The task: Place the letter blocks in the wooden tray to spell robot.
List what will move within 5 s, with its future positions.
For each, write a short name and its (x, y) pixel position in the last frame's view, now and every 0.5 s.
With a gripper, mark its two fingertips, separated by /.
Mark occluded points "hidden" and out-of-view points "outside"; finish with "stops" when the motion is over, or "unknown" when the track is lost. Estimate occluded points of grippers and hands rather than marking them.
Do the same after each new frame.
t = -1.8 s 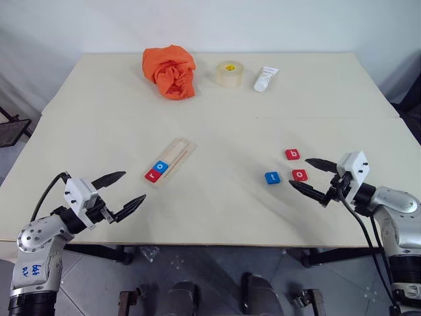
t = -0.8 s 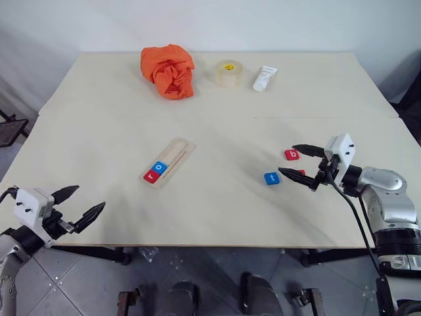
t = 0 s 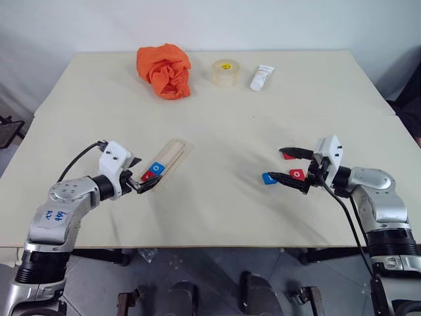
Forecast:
wooden tray: (165, 164) (166, 163) (164, 164) (162, 164) (161, 164) (160, 165) (180, 174) (205, 185) (228, 199) (229, 201) (230, 204)
red letter r block: (149, 177) (149, 177) (148, 177) (145, 177) (143, 177) (141, 177) (159, 182) (180, 189) (199, 198) (201, 199) (203, 200)
blue letter o block: (157, 169) (157, 169) (155, 169) (153, 169) (152, 169) (151, 169) (169, 176) (193, 186) (214, 197) (215, 199) (217, 201)
left gripper: (141, 159)/(162, 176) (147, 164)/(167, 179) (147, 167)/(168, 180) (144, 168)/(165, 181) (140, 169)/(161, 182) (136, 171)/(157, 182) (155, 175)/(171, 191) (180, 180)/(188, 202) (202, 188)/(203, 214) (196, 180)/(200, 209) (191, 172)/(196, 204)
right gripper: (279, 149)/(267, 173) (279, 151)/(268, 175) (280, 152)/(268, 175) (280, 152)/(269, 175) (281, 152)/(269, 175) (282, 152)/(270, 175) (287, 154)/(275, 177) (293, 156)/(282, 180) (300, 160)/(288, 184) (303, 159)/(289, 181) (305, 158)/(289, 179)

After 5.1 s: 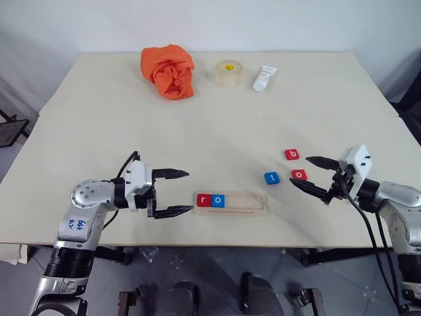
red letter b block: (292, 154) (292, 154) (292, 154) (292, 154) (289, 154) (289, 151) (296, 155) (295, 199) (294, 204) (296, 204) (297, 205)
left gripper: (189, 174)/(194, 207) (187, 177)/(190, 210) (185, 179)/(187, 213) (185, 182)/(185, 216) (187, 182)/(188, 217) (187, 182)/(189, 217) (187, 179)/(188, 213) (187, 180)/(188, 215) (189, 184)/(189, 219) stops
right gripper: (305, 158)/(289, 178) (314, 157)/(295, 176) (322, 156)/(301, 173) (316, 154)/(294, 165) (304, 148)/(284, 158) (297, 147)/(284, 153) (305, 154)/(289, 158) (303, 197)/(287, 201) (303, 200)/(280, 204) (297, 192)/(284, 208) (291, 184)/(287, 211)

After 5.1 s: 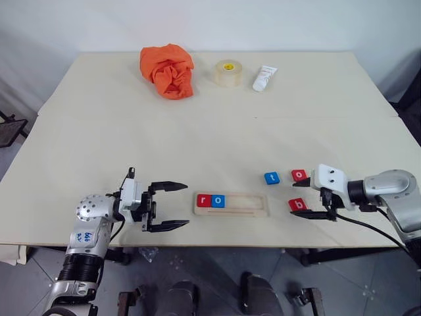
red letter b block: (297, 205) (296, 205) (281, 189) (255, 195) (235, 198) (230, 200) stops
right gripper: (292, 185)/(290, 213) (292, 194)/(293, 213) (280, 181)/(280, 197) (256, 186)/(254, 202) (235, 190)/(234, 205) (230, 189)/(229, 213) (231, 183)/(230, 212) (289, 171)/(278, 194) (335, 185)/(319, 202) (339, 188)/(322, 206) (331, 179)/(312, 194)

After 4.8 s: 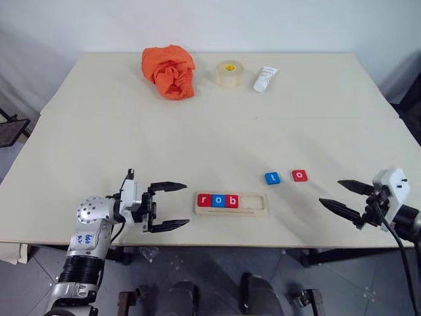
red letter o block: (300, 176) (301, 176) (301, 179) (296, 194) (291, 207) (289, 206) (289, 206) (289, 207) (270, 193) (249, 199) (244, 201)
right gripper: (337, 182)/(319, 199) (320, 176)/(302, 186) (307, 175)/(291, 180) (303, 192)/(286, 195) (300, 205)/(280, 210) (304, 190)/(289, 211) (293, 187)/(292, 216) (286, 198)/(288, 216) (270, 186)/(269, 201) (249, 191)/(248, 206) (242, 192)/(243, 209)

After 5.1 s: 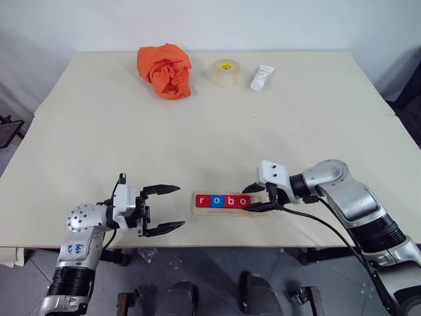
blue letter t block: hidden hidden (274, 178) (271, 178) (273, 178) (273, 177) (275, 180) (284, 198) (286, 203) stops
right gripper: (242, 192)/(243, 209) (240, 184)/(241, 213) (297, 187)/(288, 211) (318, 183)/(303, 204) (297, 176)/(276, 190) (283, 175)/(263, 183) (284, 178)/(270, 183) (296, 198)/(278, 202) (298, 195)/(276, 210) (292, 189)/(287, 215) (284, 184)/(288, 213)

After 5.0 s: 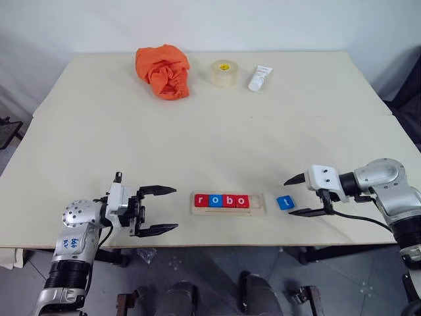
red letter r block: (201, 200) (200, 200) (202, 200) (201, 200) (201, 201) (201, 201) (201, 201) (206, 212) stops
blue letter o block: (215, 201) (214, 200) (216, 201) (215, 201) (214, 201) (214, 201) (214, 201) (219, 208) stops
blue letter t block: (285, 203) (282, 198) (268, 183) (261, 192) (255, 200) (254, 201) (254, 201) (255, 197) stops
left gripper: (177, 190)/(178, 224) (159, 191)/(162, 224) (154, 186)/(158, 220) (158, 185)/(162, 218) (161, 183)/(167, 215) (162, 183)/(168, 215) stops
right gripper: (284, 184)/(288, 213) (282, 191)/(285, 205) (271, 176)/(270, 191) (264, 185)/(263, 199) (257, 193)/(257, 208) (256, 193)/(256, 209) (255, 194)/(255, 209) (254, 187)/(255, 214) (261, 193)/(261, 206) (259, 191)/(259, 195) (251, 184)/(251, 186)

